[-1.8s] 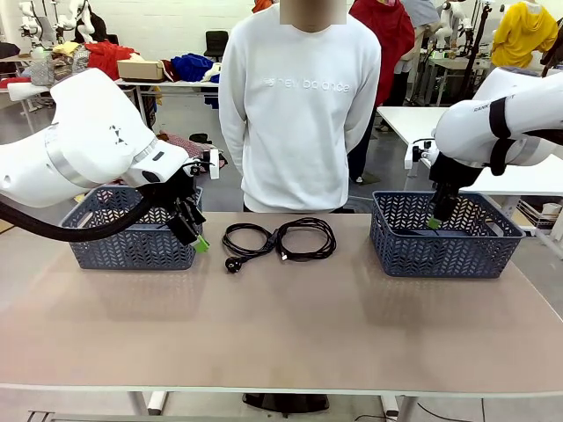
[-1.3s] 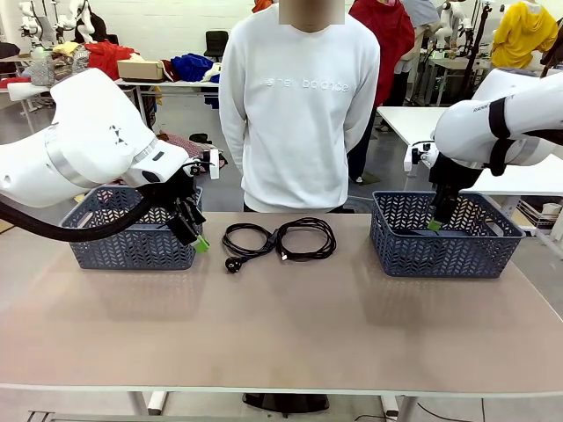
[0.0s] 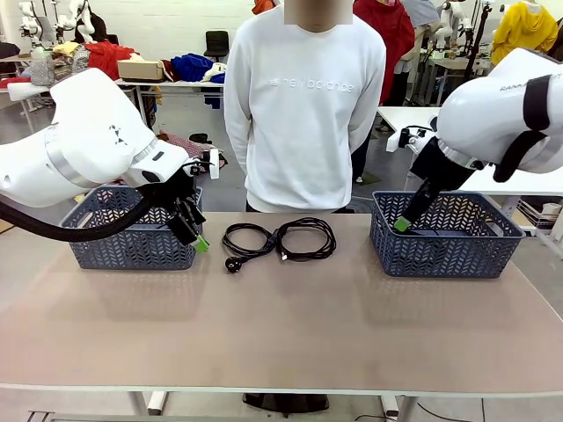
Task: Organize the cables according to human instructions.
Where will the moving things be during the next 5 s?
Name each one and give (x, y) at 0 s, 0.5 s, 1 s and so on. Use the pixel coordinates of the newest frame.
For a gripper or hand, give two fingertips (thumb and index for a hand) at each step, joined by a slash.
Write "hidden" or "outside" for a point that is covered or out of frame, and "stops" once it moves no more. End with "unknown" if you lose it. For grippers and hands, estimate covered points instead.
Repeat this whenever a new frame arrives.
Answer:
hand on the left: outside outside outside outside (225, 177)/(217, 188) (179, 179)/(165, 197) (176, 182)/(163, 201) (175, 183)/(163, 203) (178, 182)/(166, 203) (182, 181)/(171, 201) outside
robot's left gripper: (204, 248)/(204, 222) (204, 249)/(204, 222) (204, 249)/(204, 222) (204, 249)/(204, 222) (204, 249)/(204, 222) (204, 249)/(204, 222) (204, 249)/(204, 222) (214, 251)/(213, 225) (243, 252)/(237, 228) (256, 258)/(247, 234) (258, 258)/(249, 234)
robot's right gripper: (411, 210)/(397, 229) (385, 221)/(368, 241) (373, 231)/(356, 251) stops

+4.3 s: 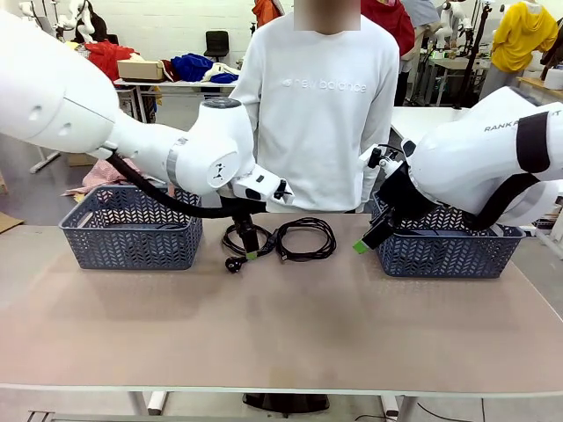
robot's left gripper: (252, 257)/(244, 233) (258, 258)/(249, 234) (259, 258)/(249, 235) (266, 256)/(256, 235) (267, 260)/(258, 240) (266, 263)/(257, 243) (269, 264)/(259, 245) (269, 264)/(261, 247) (268, 262)/(262, 249) (264, 259)/(261, 252) (261, 252)/(260, 251)

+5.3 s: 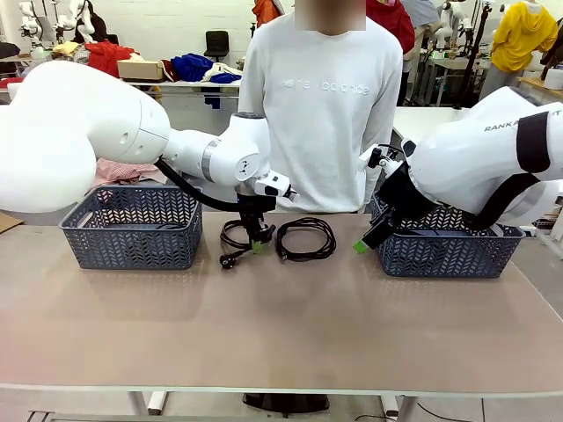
black power cord with round plug: (245, 240) (244, 226) (248, 194) (229, 167) (191, 169) (160, 183) (149, 195) (149, 202) (151, 208) (151, 235) (151, 235)
robot's left gripper: (257, 249)/(255, 246) (255, 233)/(253, 230) (261, 199)/(259, 196) (235, 175)/(235, 172) (187, 177)/(188, 174) (160, 189)/(162, 186) (145, 204)/(147, 201) (149, 211)/(151, 207) (149, 216)/(153, 206) (145, 218)/(152, 196) (148, 220)/(155, 198)

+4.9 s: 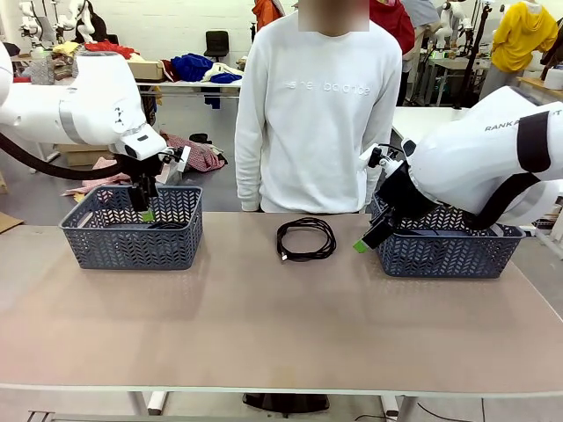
hand on the right: outside outside outside outside outside outside outside (354, 204)/(363, 210) (406, 176)/(421, 190) (406, 178)/(421, 193) outside
robot's left gripper: (148, 219)/(155, 197) (149, 221)/(155, 199) (152, 221)/(158, 199) (187, 216)/(187, 195) (206, 231)/(200, 211) (209, 240)/(201, 218) stops

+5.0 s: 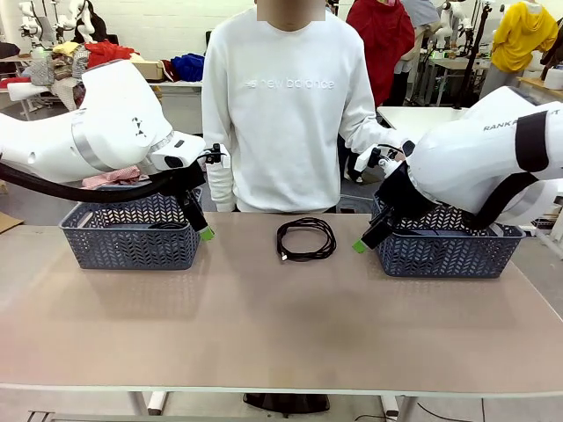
robot's right gripper: (373, 229)/(355, 249) (348, 220)/(326, 235) (330, 218)/(304, 230) (322, 221)/(295, 231) (322, 220)/(295, 230) (312, 230)/(283, 236) (301, 238)/(269, 243) (302, 238)/(270, 242) (298, 241)/(267, 243) (299, 244)/(269, 245) (291, 245)/(276, 246)

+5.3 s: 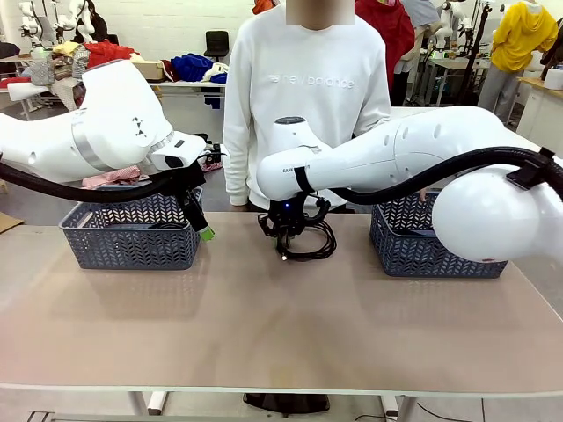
coiled black cable with silver connector: (306, 239) (307, 237) (307, 229) (309, 207) (327, 183) (369, 172) (409, 178) (423, 186) (424, 194) (426, 218) (427, 234)
robot's right gripper: (285, 246)/(280, 246) (284, 246)/(280, 246) (283, 236)/(279, 236) (294, 222)/(291, 224) (323, 192)/(322, 195) (373, 186)/(373, 189) (415, 194)/(415, 197) (433, 200)/(433, 203) (433, 211)/(434, 214) (434, 214)/(436, 220) (435, 209)/(439, 225)

